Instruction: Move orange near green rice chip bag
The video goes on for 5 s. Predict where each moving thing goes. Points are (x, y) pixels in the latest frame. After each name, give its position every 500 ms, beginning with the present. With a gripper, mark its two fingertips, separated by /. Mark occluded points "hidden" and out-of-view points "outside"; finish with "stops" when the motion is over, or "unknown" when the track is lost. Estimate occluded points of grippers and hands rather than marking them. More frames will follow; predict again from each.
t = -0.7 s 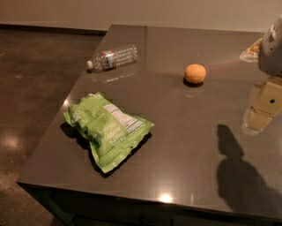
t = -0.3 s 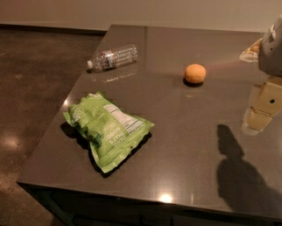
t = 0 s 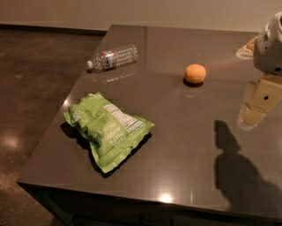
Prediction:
orange: (195, 74) (195, 74) (195, 74) (195, 74) (195, 74) (195, 74) (194, 73) (190, 71) (177, 73) (162, 79) (149, 89)
robot gripper: (245, 127)/(238, 55) (229, 114)/(225, 49) (214, 100)/(216, 46) (201, 90)/(209, 47) (192, 87)/(202, 53) (189, 87)/(196, 60) (187, 83)/(192, 65) (185, 79)/(188, 65) (173, 82)/(175, 66) (160, 89)/(160, 70) (149, 101)/(147, 80)

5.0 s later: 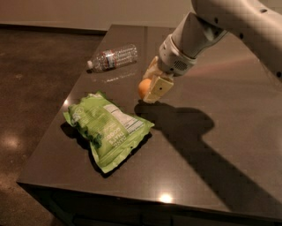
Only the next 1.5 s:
orange: (149, 89) (143, 95) (141, 98) (141, 99)
robot gripper: (149, 101)/(147, 80) (143, 107)/(141, 85) (141, 110)/(137, 86) (140, 111)/(135, 85)

